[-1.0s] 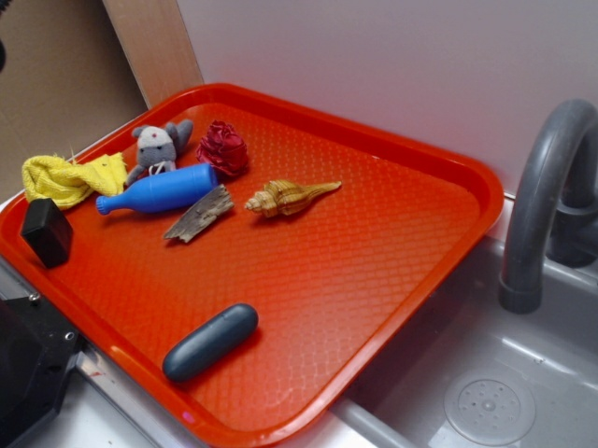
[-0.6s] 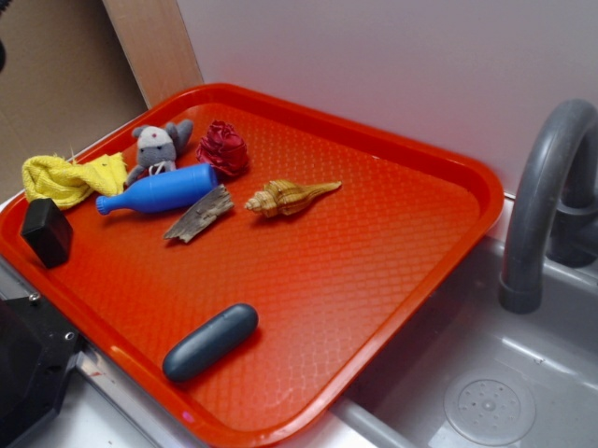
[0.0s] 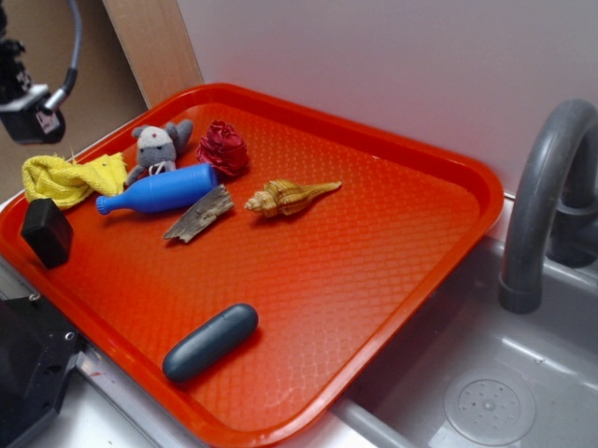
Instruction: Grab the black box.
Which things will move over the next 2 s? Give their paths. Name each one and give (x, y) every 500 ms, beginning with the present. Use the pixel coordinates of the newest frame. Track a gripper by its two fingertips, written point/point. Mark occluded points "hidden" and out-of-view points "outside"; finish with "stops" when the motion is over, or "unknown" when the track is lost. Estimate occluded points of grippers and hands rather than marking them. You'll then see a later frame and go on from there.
black box: (47, 232) (47, 232) (47, 232) (47, 232) (56, 200)
robot's right gripper: outside/(38, 132) outside/(58, 196) outside/(59, 196) (17, 237)/(63, 234) (41, 206)/(78, 211)

